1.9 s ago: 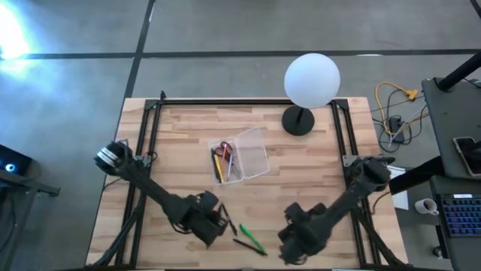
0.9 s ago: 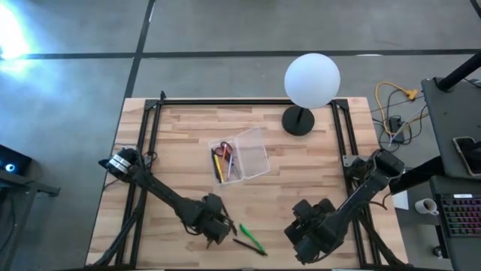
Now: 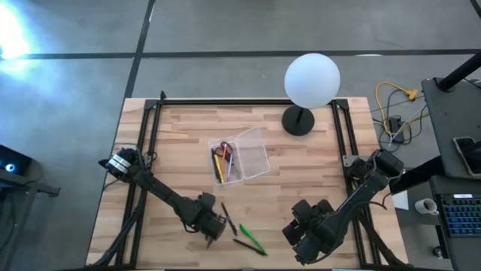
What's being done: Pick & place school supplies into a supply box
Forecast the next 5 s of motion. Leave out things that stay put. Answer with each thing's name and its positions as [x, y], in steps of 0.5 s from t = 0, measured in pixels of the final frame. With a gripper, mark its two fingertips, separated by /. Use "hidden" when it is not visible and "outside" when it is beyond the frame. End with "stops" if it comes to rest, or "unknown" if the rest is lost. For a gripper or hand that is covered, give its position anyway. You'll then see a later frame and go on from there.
dark brown pen: hidden [207, 225] [212, 193] [218, 167] [225, 166] stops
robot's left gripper: [203, 218]/[208, 220] [207, 221]/[208, 221] [229, 182]/[230, 182] [224, 159]/[225, 159] [225, 163]/[232, 165] [216, 219]/[222, 223] [208, 229]/[214, 232] [213, 231]/[219, 234] [211, 229]/[212, 230] [227, 197]/[227, 198] [226, 161]/[227, 161]
robot's right gripper: [294, 220]/[304, 213] [293, 220]/[302, 212] [289, 204]/[299, 199] [289, 202]/[299, 197] [289, 204]/[299, 197] [275, 219]/[283, 210] [276, 220]/[284, 210] [277, 220]/[284, 211] [276, 220]/[284, 210] [271, 206]/[279, 198] [273, 203]/[281, 195]

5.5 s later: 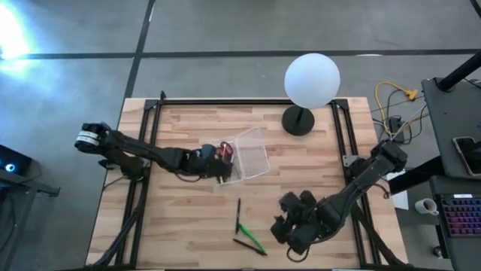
green pen: [253, 238] hidden hidden hidden [220, 202] [218, 199] [218, 199] [218, 199] [215, 201] [225, 166] [223, 163]
robot's left gripper: [223, 167]/[228, 168] [223, 202]/[227, 206] [216, 215]/[219, 220] [201, 223]/[204, 229] [190, 225]/[193, 231] [202, 207]/[206, 212] [210, 192]/[218, 199] [213, 198]/[219, 204] [208, 209]/[208, 210] [224, 178]/[224, 178] [220, 167]/[224, 166]
robot's right gripper: [275, 217]/[283, 209] [257, 247]/[262, 236] [247, 236]/[254, 228] [252, 229]/[253, 228] [228, 182]/[228, 182] [249, 203]/[249, 202] [271, 215]/[273, 206] [273, 216]/[279, 204] [273, 215]/[279, 204] [272, 206]/[282, 199] [272, 206]/[281, 198]

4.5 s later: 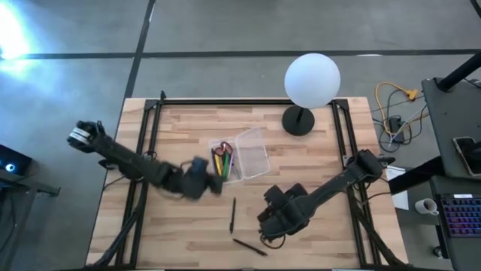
black pen: [250, 247] [250, 247] [250, 247] [250, 247] [250, 246] [248, 236] [241, 199] [234, 169] stops
robot's left gripper: [224, 178]/[224, 178] [220, 167]/[224, 166] [221, 193]/[224, 198] [210, 218]/[213, 224] [208, 222]/[211, 228] [207, 222]/[210, 228] [207, 220]/[210, 226] [210, 220]/[214, 225] [224, 212]/[230, 216] [232, 208]/[239, 211] [238, 209]/[240, 213]
robot's right gripper: [272, 206]/[282, 199] [272, 206]/[281, 198] [260, 237]/[263, 224] [253, 253]/[257, 241] [249, 250]/[253, 239] [254, 235]/[254, 234] [233, 176]/[234, 176] [233, 169]/[238, 165] [283, 192]/[291, 185] [301, 194]/[309, 187] [307, 191]/[315, 184]

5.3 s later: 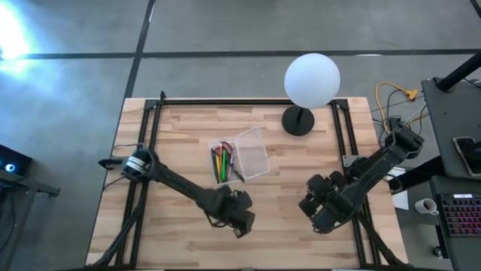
black pen: hidden hidden [237, 209] [229, 160] [219, 166] stops
robot's left gripper: [238, 210]/[241, 217] [225, 211]/[228, 218] [237, 209]/[237, 209] [232, 159]/[235, 159] [217, 153]/[223, 154] [202, 158]/[207, 158] [198, 163]/[203, 163] stops
robot's right gripper: [307, 191]/[315, 184] [307, 192]/[314, 186] [308, 190]/[316, 185] [305, 192]/[313, 188] [262, 193]/[266, 186] [239, 171]/[241, 168] [237, 176]/[238, 175] [232, 162]/[233, 161] [236, 174]/[237, 172] [226, 163]/[227, 161] [231, 175]/[232, 174]

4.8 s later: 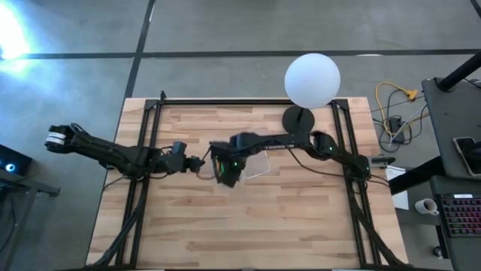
clear plastic supply box: [239, 157] [239, 154] [240, 153] [241, 153] [241, 153] [241, 153] [239, 153] [234, 154] [231, 158] [227, 164] [231, 164]
robot's left gripper: [200, 162]/[205, 162] [200, 162]/[205, 162] [200, 162]/[205, 162] [200, 162]/[205, 162] [200, 165]/[205, 166] [200, 166]/[205, 167] [203, 166]/[209, 167] [205, 162]/[210, 162] [209, 164]/[215, 165] [205, 160]/[209, 161] [211, 167]/[215, 168]
robot's right gripper: [233, 173]/[234, 172] [229, 162]/[230, 161] [233, 157]/[234, 156] [234, 149]/[235, 148] [272, 148]/[273, 147] [285, 155]/[286, 155] [284, 144]/[285, 145] [251, 141]/[252, 142] [227, 149]/[228, 149] [220, 168]/[221, 168] [222, 167]/[223, 167]

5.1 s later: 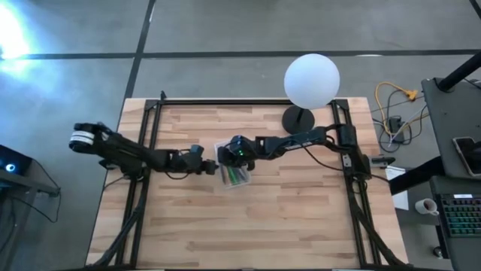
robot's left gripper: [211, 170]/[216, 171] [209, 168]/[213, 169] [206, 149]/[207, 153] [198, 153]/[196, 158] [195, 154]/[193, 159] [190, 151]/[189, 156] [189, 143]/[188, 148] [199, 151]/[199, 155] [202, 158]/[203, 162] [200, 164]/[202, 168] [198, 167]/[200, 171]
robot's right gripper: [223, 167]/[224, 167] [225, 160]/[226, 160] [248, 137]/[249, 136] [280, 151]/[280, 149] [299, 157]/[299, 156] [302, 161]/[302, 160] stops

